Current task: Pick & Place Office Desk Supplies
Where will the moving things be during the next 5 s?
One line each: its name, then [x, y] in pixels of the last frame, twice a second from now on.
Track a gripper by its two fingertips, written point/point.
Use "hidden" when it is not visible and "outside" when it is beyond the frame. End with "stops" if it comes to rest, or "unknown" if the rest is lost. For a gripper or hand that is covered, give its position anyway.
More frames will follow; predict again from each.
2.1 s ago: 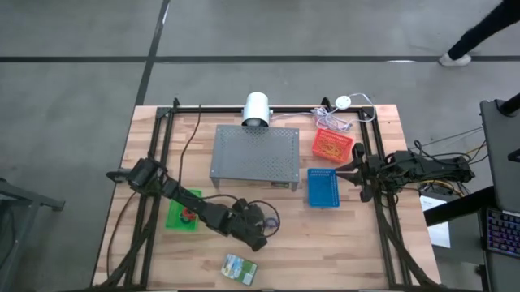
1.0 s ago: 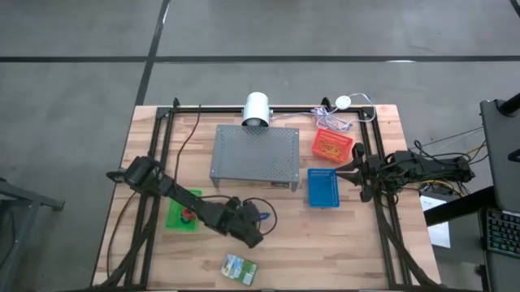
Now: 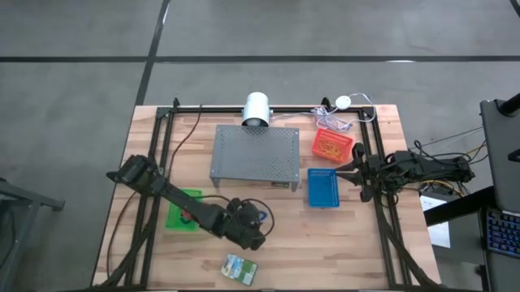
blue elastic band: [261, 216] [261, 216] [262, 215] [261, 214] [260, 213] [258, 213] [243, 205] hidden hidden hidden hidden
robot's left gripper: [258, 218]/[262, 224] [259, 219]/[263, 225] [259, 217]/[263, 222] [260, 219]/[261, 221] [261, 220]/[262, 221] [260, 217]/[261, 218] [245, 205]/[246, 206] [214, 202]/[215, 203] [187, 207]/[189, 207] stops

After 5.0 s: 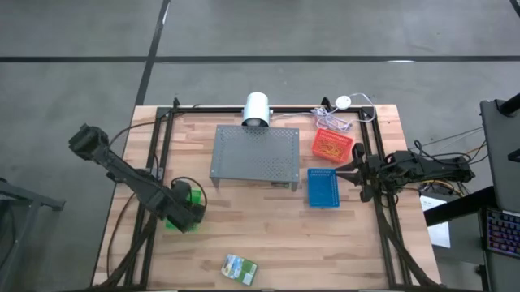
robot's left gripper: [187, 208]/[189, 209] [186, 208]/[190, 209] [185, 207]/[190, 208] [197, 196]/[201, 198] [219, 193]/[221, 197] [221, 206]/[223, 210] [223, 232]/[225, 235] [218, 259]/[220, 261] [218, 268]/[221, 270] [218, 271]/[222, 273] [221, 267]/[225, 268]

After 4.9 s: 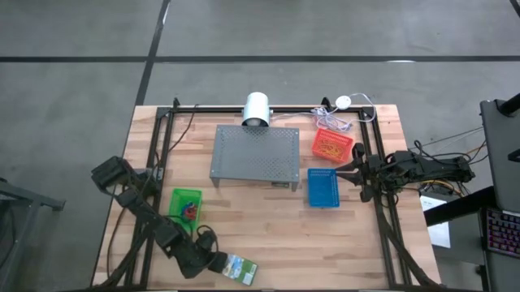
robot's left gripper: [220, 267]/[224, 268] [224, 267]/[227, 269] [227, 266]/[229, 268] [223, 264]/[226, 266] [225, 267]/[228, 269] [228, 265]/[231, 267] [230, 265]/[233, 268] [232, 265]/[234, 268] [234, 262]/[236, 265] stops

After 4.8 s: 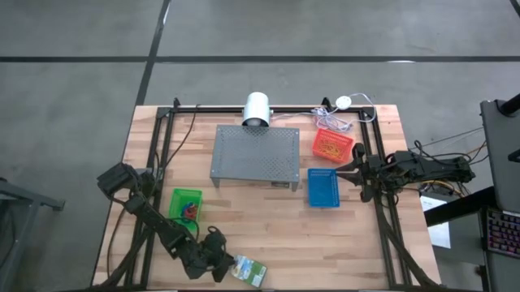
robot's left gripper: [234, 259]/[236, 263] [235, 261]/[237, 264] [236, 262]/[238, 266] [236, 261]/[238, 265] [234, 261]/[235, 267] [230, 261]/[232, 266] [227, 274]/[228, 280] [228, 275]/[229, 281] [232, 266]/[232, 271] [234, 263]/[235, 268] [235, 261]/[235, 265]

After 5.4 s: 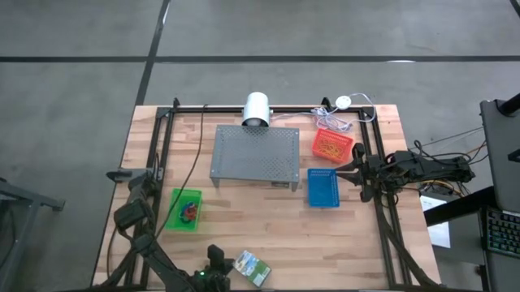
green and clear plastic packet: [252, 268] [254, 267] [256, 266] [257, 268] [258, 268] [262, 258] [272, 237] [277, 225] [282, 216] [286, 208] [288, 207]
robot's left gripper: [235, 260]/[234, 264] [239, 259]/[238, 265] [240, 259]/[239, 265] [242, 259]/[241, 263] [243, 261]/[243, 261] [245, 254]/[245, 254] [256, 231]/[256, 231] [266, 213]/[266, 213] [270, 213]/[270, 213] [273, 208]/[273, 208] [275, 205]/[275, 205]

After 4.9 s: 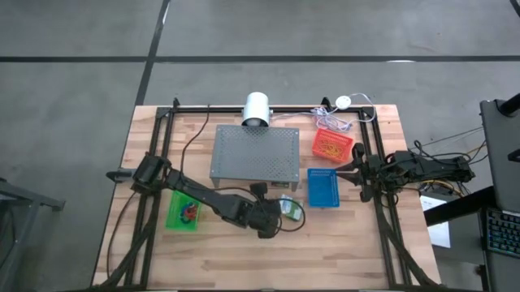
green and clear plastic packet: [288, 207] [288, 207] [288, 207] [288, 208] [288, 211] [289, 213] [290, 207] [289, 204] [291, 198] [290, 192] [292, 189]
robot's left gripper: [275, 205]/[275, 205] [275, 202]/[275, 202] [275, 204]/[275, 204] [276, 203]/[276, 203] [278, 205]/[278, 205] [282, 205]/[282, 205] [284, 201]/[284, 201] [285, 198]/[285, 198] [287, 191]/[287, 191] [286, 187]/[286, 187] [288, 184]/[288, 184]
robot's right gripper: [335, 174]/[335, 171] [335, 174]/[335, 171] [335, 174]/[335, 171] [336, 173]/[335, 170] [338, 170]/[337, 167] [332, 174]/[331, 171] [323, 187]/[322, 184] [319, 191]/[319, 188] [311, 189]/[310, 185] [307, 191]/[305, 183] [305, 193]/[302, 181]

